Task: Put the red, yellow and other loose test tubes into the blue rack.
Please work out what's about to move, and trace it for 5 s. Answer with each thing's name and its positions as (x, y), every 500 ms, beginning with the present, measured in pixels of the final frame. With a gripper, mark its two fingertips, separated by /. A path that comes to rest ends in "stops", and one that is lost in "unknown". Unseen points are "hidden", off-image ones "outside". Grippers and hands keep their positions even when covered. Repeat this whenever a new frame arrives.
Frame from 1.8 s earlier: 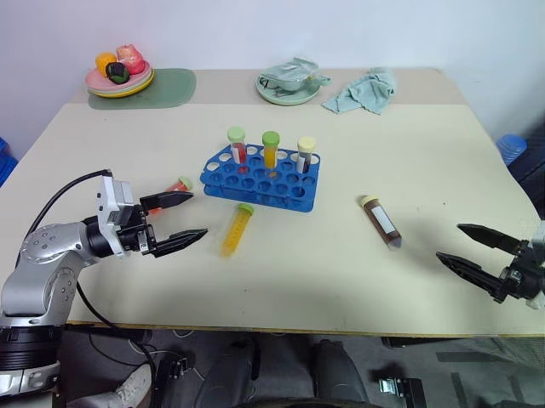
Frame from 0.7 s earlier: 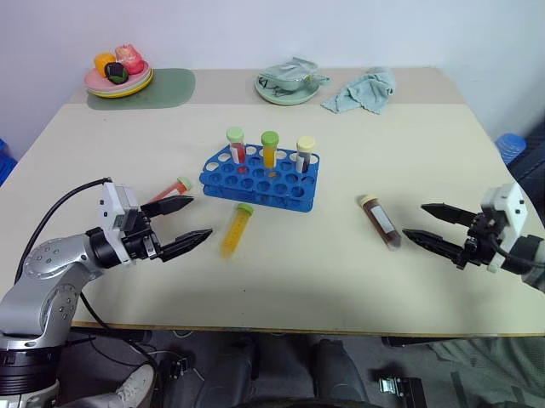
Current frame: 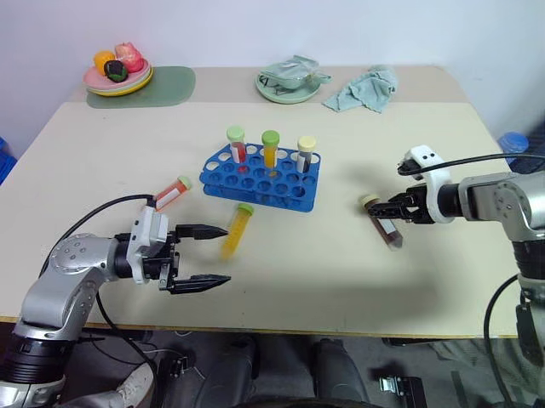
brown test tube with cream cap: (381, 223) (364, 228) (364, 226) (362, 221) (322, 164) (296, 153) (289, 160) (283, 167) (282, 176) (287, 180) (291, 181)
yellow test tube with green cap: (237, 230) (237, 230) (234, 230) (232, 230) (232, 230) (222, 233) (221, 233) (221, 233) (221, 233) (226, 231) (231, 230)
red test tube with light green cap: (167, 196) (167, 196) (164, 197) (161, 197) (161, 197) (151, 201) (149, 201) (147, 201) (147, 201) (154, 199) (160, 197)
left gripper: (228, 233)/(232, 278) (234, 239)/(236, 285) (236, 240)/(238, 286) (237, 241)/(239, 287) (235, 242)/(239, 286) (225, 232)/(234, 272) (219, 233)/(230, 274) (214, 235)/(227, 275) (213, 221)/(230, 258) (202, 197)/(231, 219) (215, 196)/(236, 206)
right gripper: (371, 205)/(367, 212) (355, 206)/(350, 212) (357, 210)/(347, 217) (353, 203)/(341, 212) (318, 141)/(306, 148) (311, 130)/(288, 132) (303, 140)/(280, 144) (297, 149)/(274, 155) (295, 147)/(272, 162) (335, 158)/(313, 183) (380, 191)/(368, 225)

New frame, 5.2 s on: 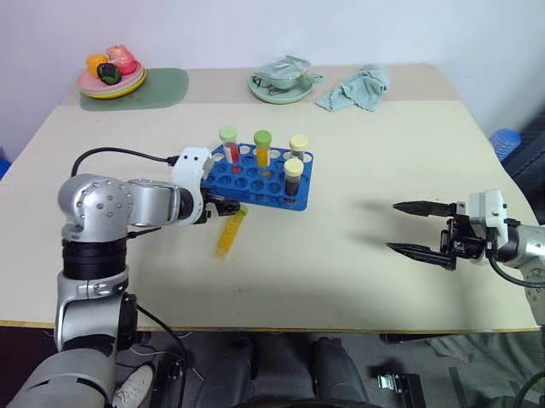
yellow test tube with green cap: (232, 230) (233, 229) (232, 229) (235, 223) (248, 183) (253, 147) (260, 159) (265, 170) (261, 175) stops
left gripper: (228, 201)/(241, 207) (233, 207)/(246, 213) (233, 210)/(245, 216) (236, 203)/(248, 209) (245, 159)/(260, 163) (246, 123)/(265, 128) (254, 137)/(272, 143) (258, 150)/(284, 161) (227, 137)/(261, 159) (162, 140)/(189, 157) (164, 172)/(181, 186)
right gripper: (393, 206)/(386, 244) (391, 212)/(385, 253) (391, 218)/(387, 260) (392, 218)/(386, 261) (391, 209)/(384, 252) (390, 204)/(382, 246) (390, 203)/(381, 245) (389, 203)/(380, 245) (385, 204)/(376, 245) (371, 199)/(363, 240) (367, 201)/(359, 242)

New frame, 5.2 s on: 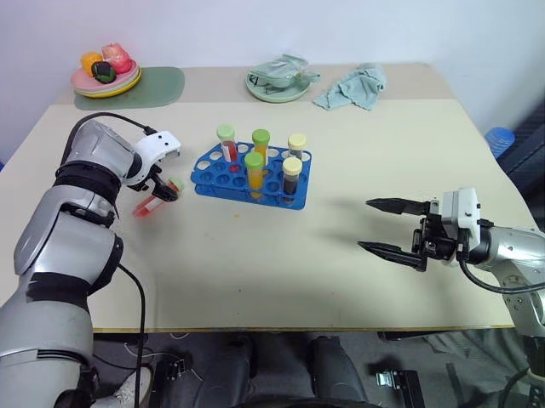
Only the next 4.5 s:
red test tube with light green cap: (158, 198) (159, 198) (166, 180) (191, 152) (214, 155) (218, 159) (227, 157) (229, 165) (228, 169) (228, 170)
left gripper: (164, 184)/(177, 198) (165, 185)/(176, 197) (170, 166)/(181, 176) (188, 137)/(203, 142) (203, 139)/(224, 141) (208, 144)/(229, 147) (218, 142)/(238, 146) (217, 148)/(243, 157) (201, 171)/(234, 189) (185, 202)/(214, 229)
right gripper: (365, 202)/(357, 243) (366, 202)/(357, 243) (365, 201)/(357, 242) (366, 199)/(357, 238) (369, 200)/(360, 237) (372, 201)/(361, 239) (374, 200)/(362, 237) (376, 199)/(364, 237) (388, 204)/(372, 238) (413, 217)/(393, 244)

